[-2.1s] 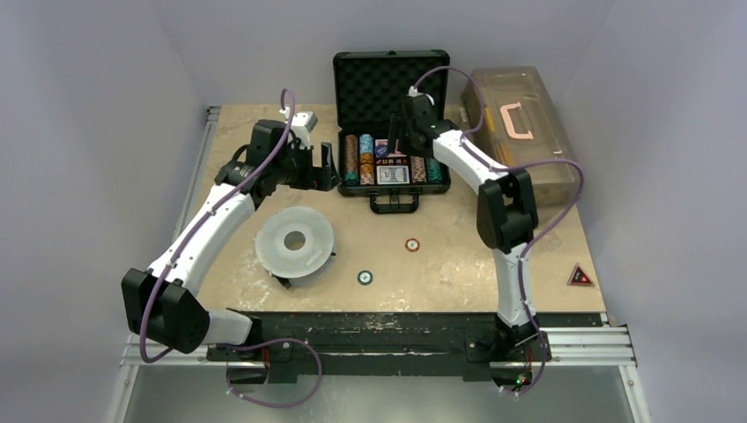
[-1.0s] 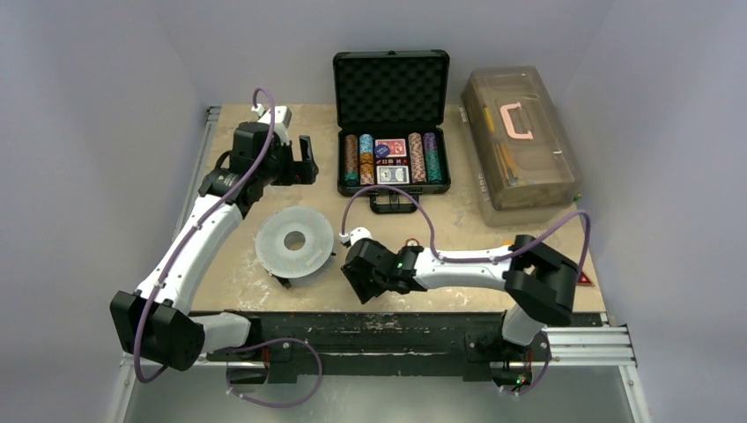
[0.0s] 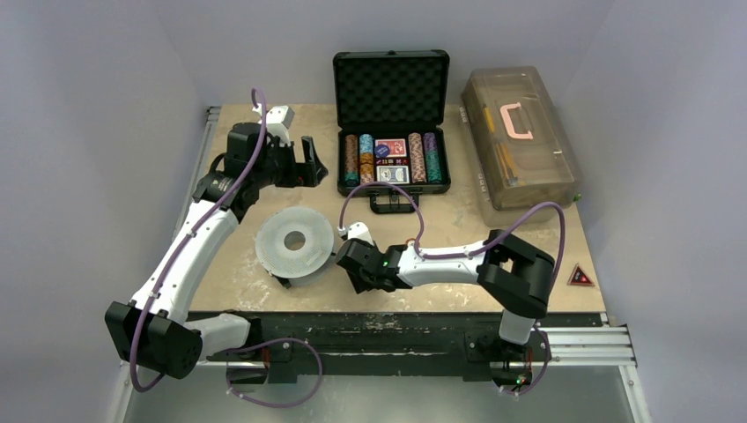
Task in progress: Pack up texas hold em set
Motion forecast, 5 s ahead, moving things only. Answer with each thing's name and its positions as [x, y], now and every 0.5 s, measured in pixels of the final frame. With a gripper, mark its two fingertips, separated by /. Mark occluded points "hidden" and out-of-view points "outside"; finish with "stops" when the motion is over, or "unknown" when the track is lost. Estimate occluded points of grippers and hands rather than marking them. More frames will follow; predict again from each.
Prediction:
robot's left gripper: [297, 170]/[326, 171] [299, 171]/[328, 172] [314, 176]/[340, 177] [355, 204]/[368, 200] [380, 222]/[387, 219] [387, 229]/[393, 227] [393, 234]/[393, 234] [392, 227]/[392, 227] stops
robot's right gripper: [357, 281]/[368, 275] [358, 277]/[367, 272] [365, 273]/[373, 269] [392, 248]/[401, 246] [387, 237]/[396, 233] [386, 236]/[395, 233] [387, 234]/[395, 230] [387, 236]/[406, 228] [393, 226]/[397, 225] [393, 235]/[395, 235] [398, 230]/[398, 230]

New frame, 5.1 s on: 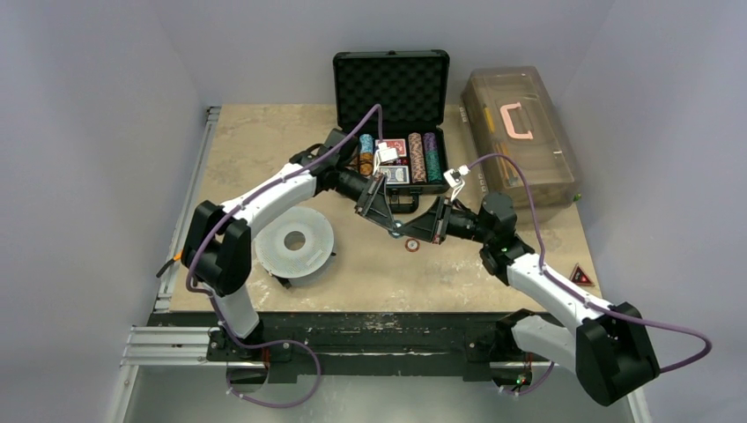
green poker chip: [396, 230] [414, 203] hidden hidden hidden hidden [351, 176] stops
robot's left gripper: [396, 229]/[397, 229] [333, 180]/[357, 190] [277, 169]/[311, 175] [259, 167]/[296, 169] [259, 166]/[295, 168] [259, 166]/[296, 168] [267, 168]/[302, 170] [284, 171]/[317, 175] [288, 171]/[321, 175] stops
robot's right gripper: [398, 230]/[398, 230] [416, 195]/[416, 195] [366, 190]/[366, 190] [353, 169]/[353, 169] [352, 180]/[352, 180] [350, 180]/[352, 172] [381, 182]/[409, 171] [403, 236]/[430, 234] [405, 241]/[422, 241] [399, 245]/[417, 243] [395, 247]/[410, 245]

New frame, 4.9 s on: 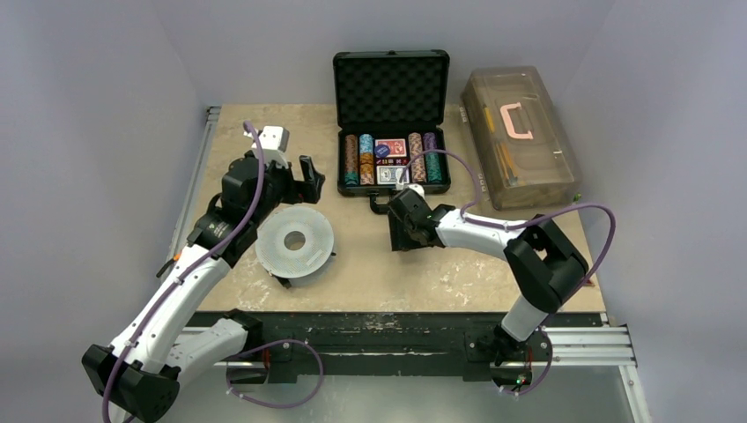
robot's left gripper: [290, 172]/[323, 176] [292, 173]/[325, 178] [296, 173]/[328, 178] [322, 179]/[350, 183] [358, 206]/[369, 199] [375, 210]/[382, 204] [379, 216]/[384, 212] [383, 219]/[384, 218] [385, 213]/[385, 213] [391, 213]/[391, 213] [385, 208]/[387, 211]
robot's right gripper: [395, 245]/[411, 243] [394, 244]/[407, 242] [396, 243]/[405, 241] [397, 238]/[406, 236] [386, 223]/[395, 220] [377, 221]/[385, 217] [377, 220]/[385, 216] [376, 218]/[384, 214] [378, 221]/[396, 212] [391, 215]/[393, 214] [390, 216]/[390, 216]

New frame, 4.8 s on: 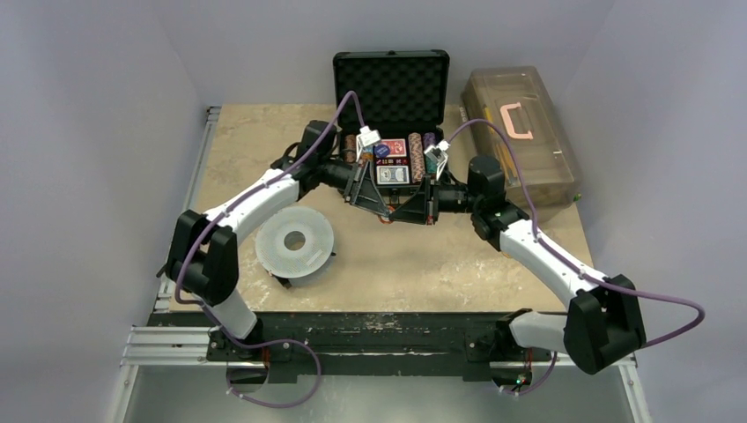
orange poker chip: [386, 216] [392, 179] hidden hidden hidden hidden hidden hidden hidden hidden hidden
robot's left gripper: [390, 213]/[390, 213] [321, 164]/[346, 172] [277, 167]/[311, 168] [274, 167]/[308, 168] [274, 167]/[308, 168] [274, 167]/[308, 168] [277, 168]/[311, 169] stops
robot's right gripper: [390, 218]/[390, 218] [393, 182]/[393, 182] [374, 165]/[374, 165] [368, 158]/[368, 158] [367, 161]/[367, 161] [367, 162]/[367, 162] [367, 163]/[367, 163] [366, 159]/[366, 159] [375, 165]/[375, 165] [370, 165]/[370, 164] [365, 164]/[368, 151]

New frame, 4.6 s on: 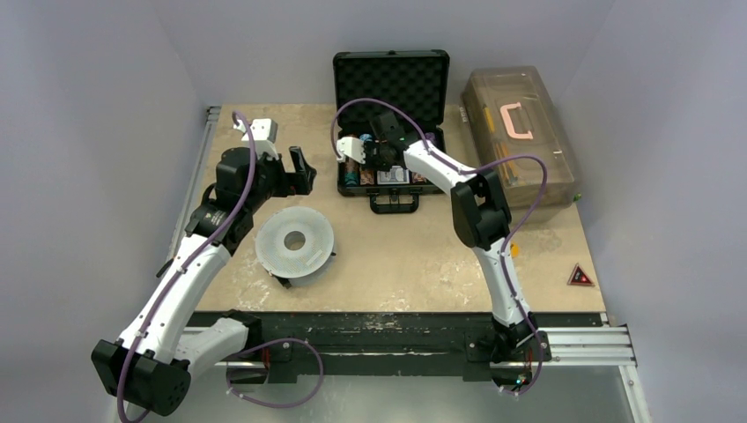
robot's left gripper: [281, 170]/[314, 171] [281, 170]/[314, 171] [282, 172]/[315, 172] [284, 172]/[316, 173] [285, 172]/[317, 173] [287, 174]/[319, 175] [287, 171]/[318, 167] [275, 164]/[304, 157] [278, 181]/[302, 170] [276, 185]/[296, 170] [280, 182]/[293, 170]
robot's right gripper: [369, 166]/[370, 162] [366, 163]/[377, 143] [364, 155]/[364, 155] [359, 160]/[359, 160] [360, 158]/[360, 158] [357, 149]/[357, 149] [348, 195]/[367, 189] [373, 214]/[400, 201] [378, 227]/[404, 214] stops

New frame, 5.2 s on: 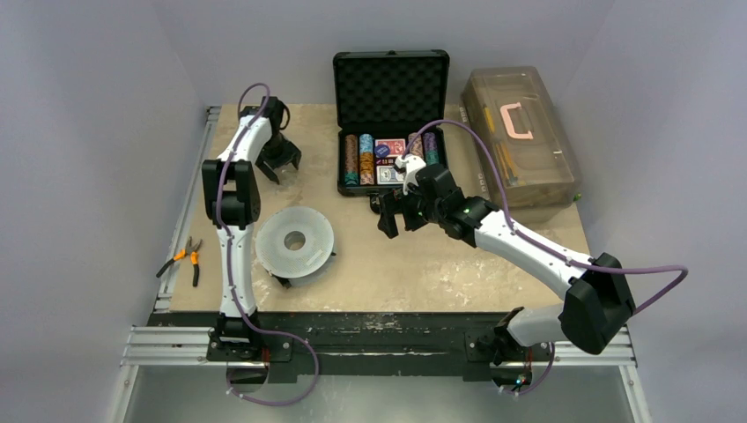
clear dealer button: [288, 174] [290, 172] [300, 163] [325, 166] [365, 205] [364, 206] [362, 202] [381, 180] [394, 155] [396, 145] [394, 147]
robot's left gripper: [281, 182]/[296, 169] [283, 181]/[295, 172] [293, 164]/[305, 154] [327, 166]/[338, 157] [363, 205]/[375, 202] [362, 205]/[375, 203] [359, 202]/[372, 200] [316, 178]/[341, 169] [322, 180]/[345, 172] stops
robot's right gripper: [379, 226]/[406, 212] [381, 224]/[408, 210] [389, 225]/[417, 213] [385, 216]/[413, 207] [365, 224]/[378, 222] [368, 210]/[372, 210] [365, 207]/[365, 207] [378, 189]/[378, 189] [401, 137]/[401, 137] [399, 146]/[399, 146] [393, 147]/[393, 147]

